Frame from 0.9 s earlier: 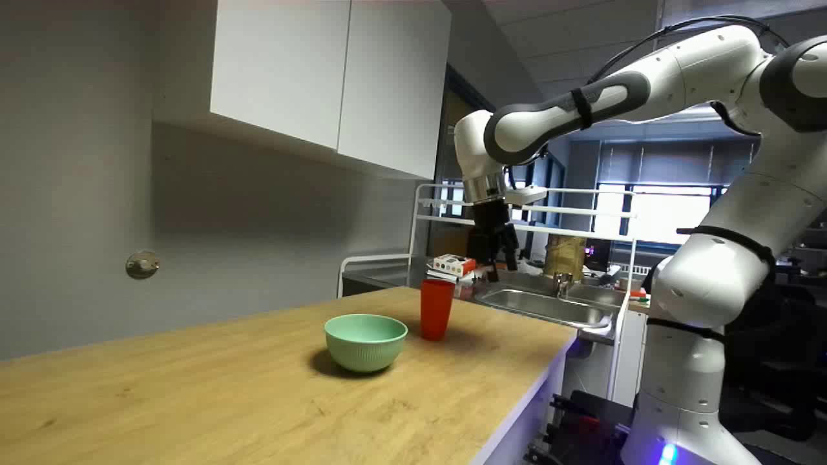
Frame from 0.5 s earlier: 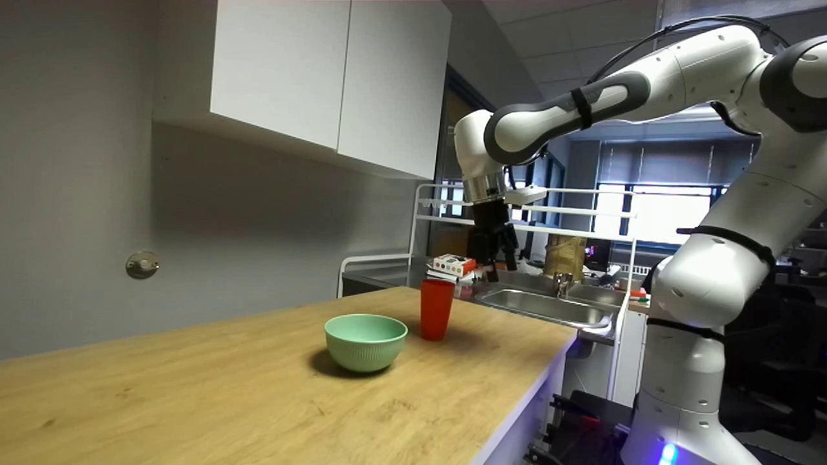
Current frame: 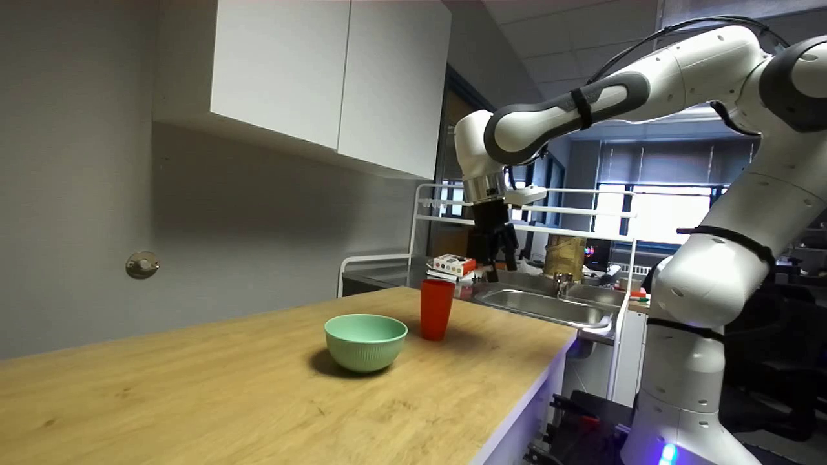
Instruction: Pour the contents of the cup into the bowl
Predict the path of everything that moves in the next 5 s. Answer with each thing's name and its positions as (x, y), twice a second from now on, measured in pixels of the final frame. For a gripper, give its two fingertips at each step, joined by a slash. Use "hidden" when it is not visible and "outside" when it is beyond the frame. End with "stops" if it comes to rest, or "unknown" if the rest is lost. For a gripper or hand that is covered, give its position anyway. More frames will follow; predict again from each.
red plastic cup: (437, 309) (437, 309) (437, 309) (437, 309) (439, 307) (438, 304) (430, 301) (417, 290) (404, 282) (395, 284) (386, 285)
gripper: (510, 269)/(493, 279) (500, 267)/(481, 275) (483, 266)/(462, 272) (472, 278)/(450, 283) (461, 289)/(447, 292) (450, 290)/(448, 291) (445, 288)/(444, 288) (429, 272)/(427, 272) (411, 261)/(410, 262) (399, 273)/(398, 275) (393, 262)/(392, 264)

